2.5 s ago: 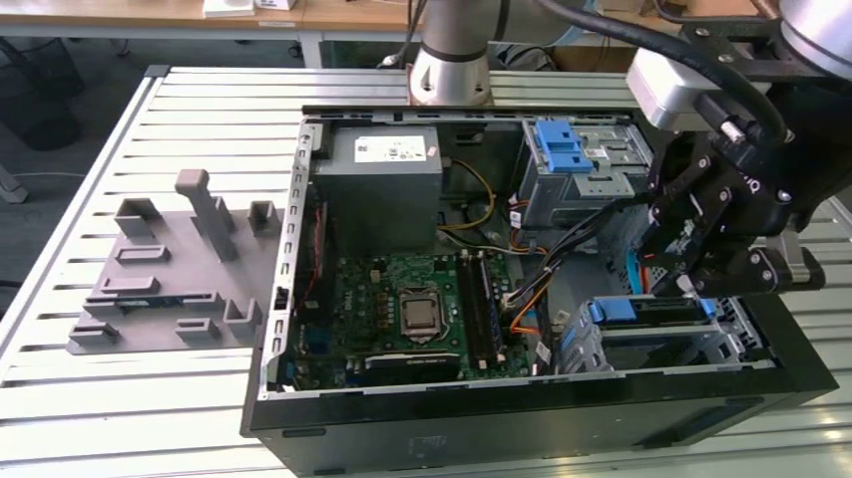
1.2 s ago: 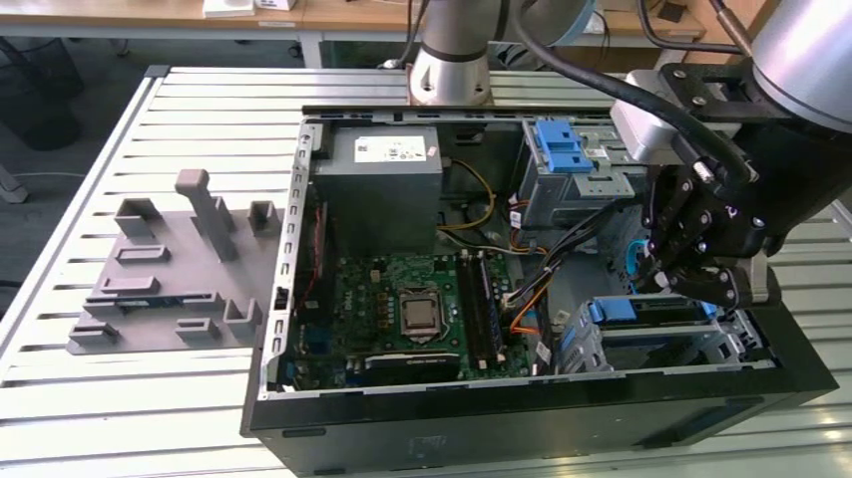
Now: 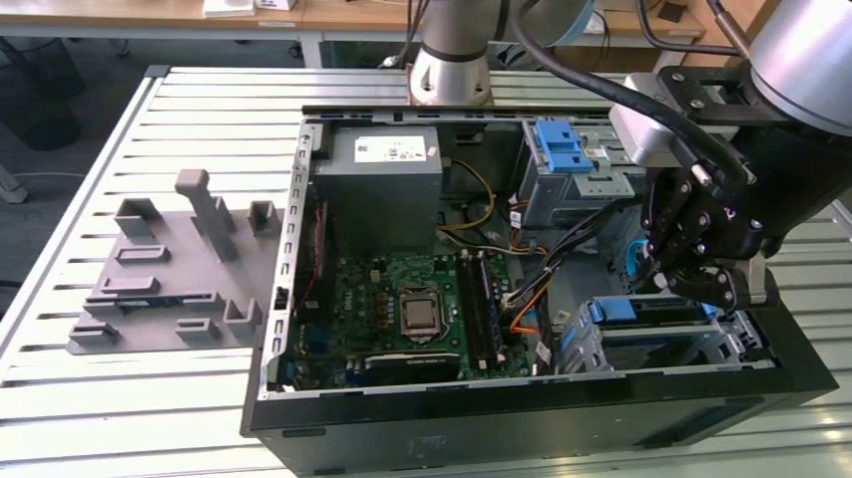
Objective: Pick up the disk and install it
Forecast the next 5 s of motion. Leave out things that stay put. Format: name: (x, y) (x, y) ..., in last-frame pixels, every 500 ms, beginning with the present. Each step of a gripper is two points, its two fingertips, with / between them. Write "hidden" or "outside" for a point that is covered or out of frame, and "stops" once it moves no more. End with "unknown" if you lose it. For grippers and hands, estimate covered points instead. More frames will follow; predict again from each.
gripper: (647, 285)/(648, 285) (659, 284)/(659, 285) (665, 284)/(666, 284) (668, 281)/(668, 282) (675, 278)/(675, 279) (695, 272)/(695, 272) (705, 263)/(705, 263) (701, 254)/(702, 254) (701, 254)/(701, 255) (693, 252)/(696, 256) (685, 242)/(692, 255)

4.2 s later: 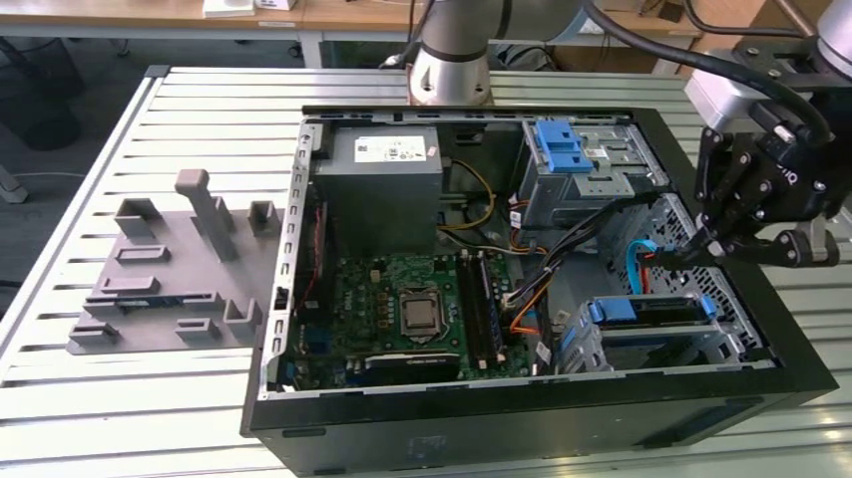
gripper: (699, 255)/(699, 255) (688, 245)/(694, 255) (685, 243)/(695, 260) (681, 246)/(692, 265) (676, 244)/(687, 263) (675, 247)/(685, 265) (679, 253)/(682, 259) (682, 261)/(685, 267) (684, 277)/(687, 283) (678, 283)/(682, 289) (678, 287)/(682, 293)

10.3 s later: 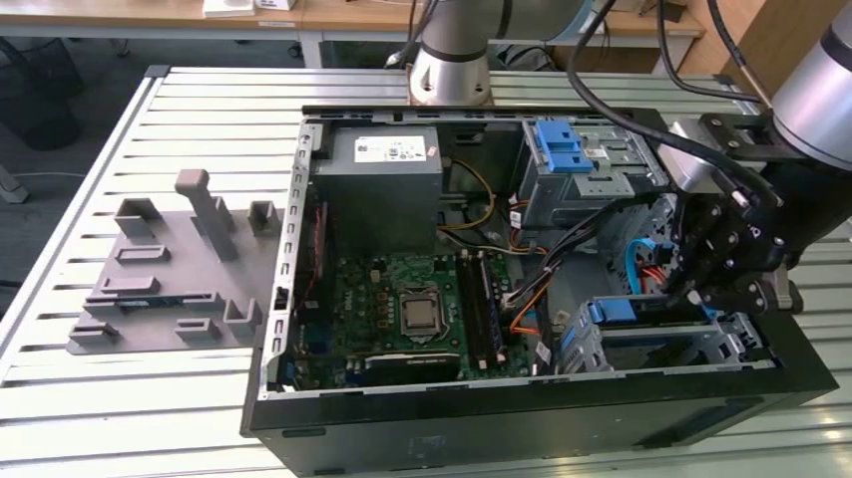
gripper: (676, 290)/(683, 304) (679, 287)/(686, 301) (682, 284)/(689, 298) (684, 285)/(689, 294) (686, 289)/(687, 290) (687, 289)/(687, 290) (687, 289)/(687, 289) (685, 289)/(686, 290) (674, 290)/(675, 290) (675, 287)/(675, 288) (684, 276)/(684, 277)

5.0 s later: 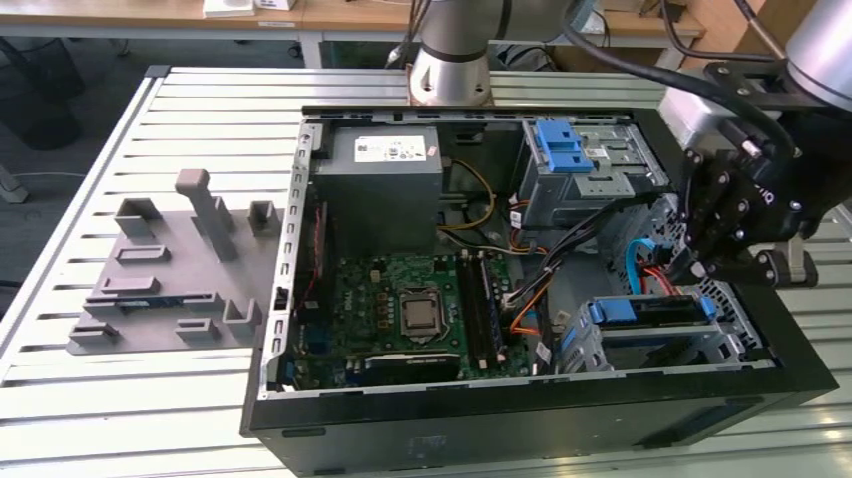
gripper: (684, 276)/(684, 277) (676, 274)/(676, 274) (673, 268)/(673, 269) (679, 260)/(679, 260) (676, 253)/(676, 254) (670, 243)/(674, 250) (666, 236)/(673, 251) (661, 237)/(668, 251) (658, 240)/(665, 254) (658, 244)/(664, 258) (659, 252)/(662, 259)

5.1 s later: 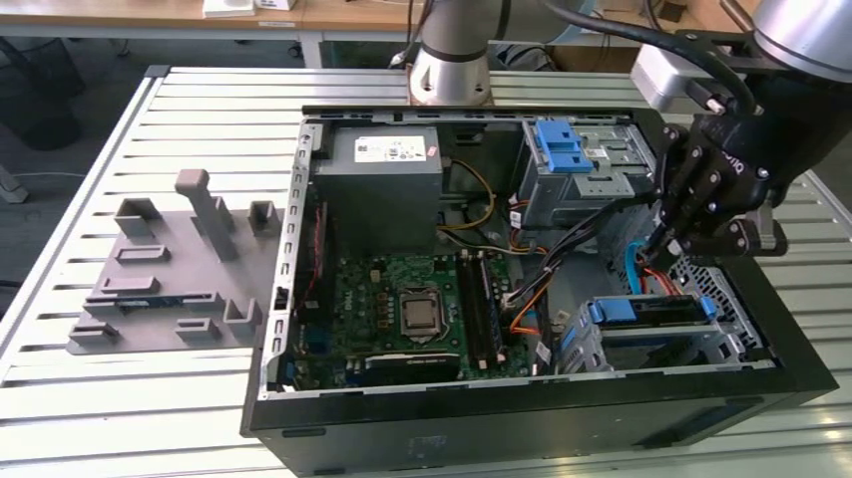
gripper: (659, 253)/(662, 260) (657, 257)/(660, 264) (654, 257)/(660, 271) (652, 262)/(658, 276) (650, 269)/(656, 283) (650, 274)/(657, 287) (652, 278)/(658, 291) (653, 280)/(660, 294) stops

